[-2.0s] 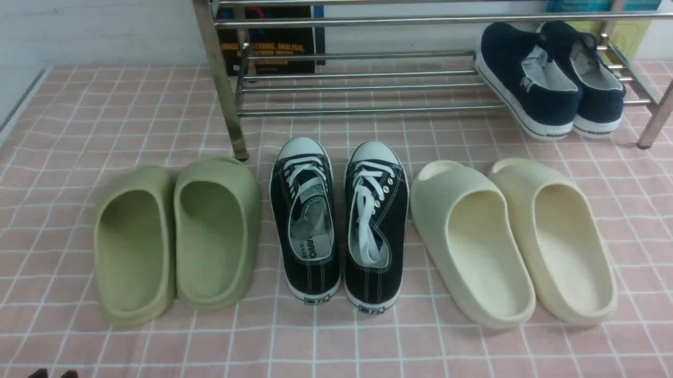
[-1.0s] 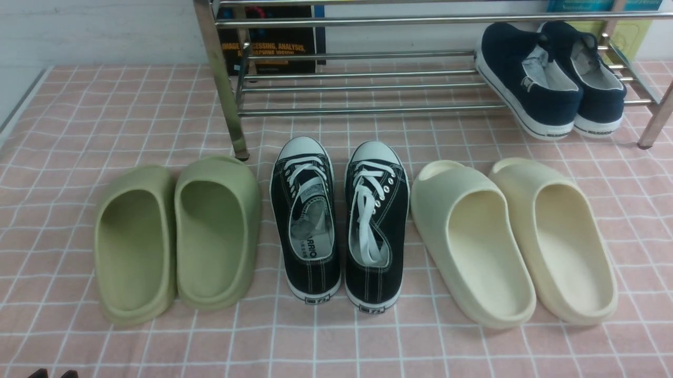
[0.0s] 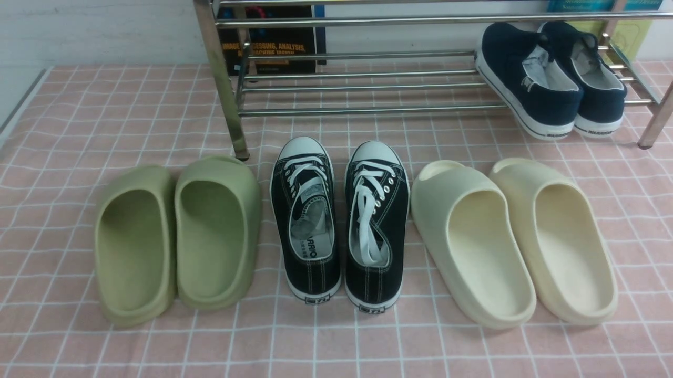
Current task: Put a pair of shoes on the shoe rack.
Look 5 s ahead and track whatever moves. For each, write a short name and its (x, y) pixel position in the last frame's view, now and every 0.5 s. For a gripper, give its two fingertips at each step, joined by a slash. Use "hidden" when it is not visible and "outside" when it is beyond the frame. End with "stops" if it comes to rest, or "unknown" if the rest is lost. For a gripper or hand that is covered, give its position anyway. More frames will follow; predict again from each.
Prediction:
black canvas sneaker: (306, 220) (306, 220) (306, 220) (306, 220) (306, 220) (315, 175) (327, 117) (331, 78) (320, 75) stops
robot's left gripper: outside outside/(14, 209) (158, 274)/(179, 270) (277, 238)/(298, 243) (292, 228)/(319, 235) (294, 223)/(295, 224) (313, 117)/(314, 117) (331, 71)/(332, 71) (319, 79)/(322, 77) (310, 64)/(338, 59) (332, 181)/(354, 190)

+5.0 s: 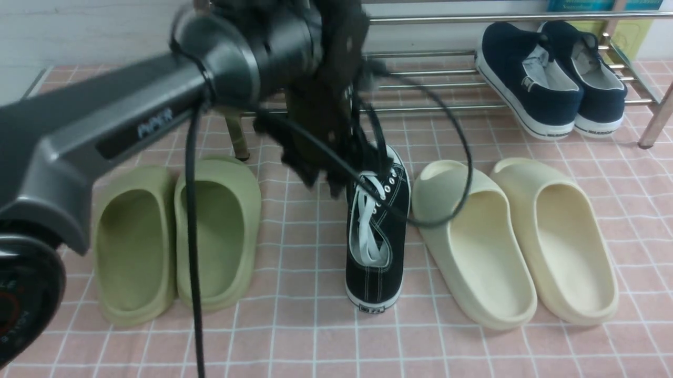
black canvas sneaker: (375, 227) (375, 227) (378, 227) (395, 194) (403, 125) (382, 96) (385, 92) (386, 90) (386, 89) (387, 85) (389, 80)
robot's left gripper: (332, 181)/(354, 190) (361, 231)/(381, 234) (359, 229)/(393, 236) (380, 239)/(382, 239) (408, 135)/(410, 135) (381, 105)/(383, 105) (385, 108)/(386, 107) (383, 98)/(394, 96) (377, 49)/(408, 45) (427, 174)/(427, 174) (400, 156)/(401, 156)

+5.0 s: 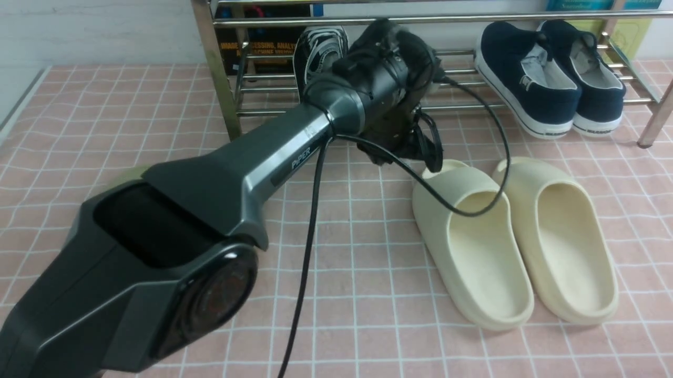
robot's left gripper: (400, 156)/(401, 156) (398, 145)/(398, 145) outside outside outside (94, 305)/(96, 307) (153, 326)/(156, 328) (66, 342)/(70, 343) outside (51, 377)/(60, 377) outside

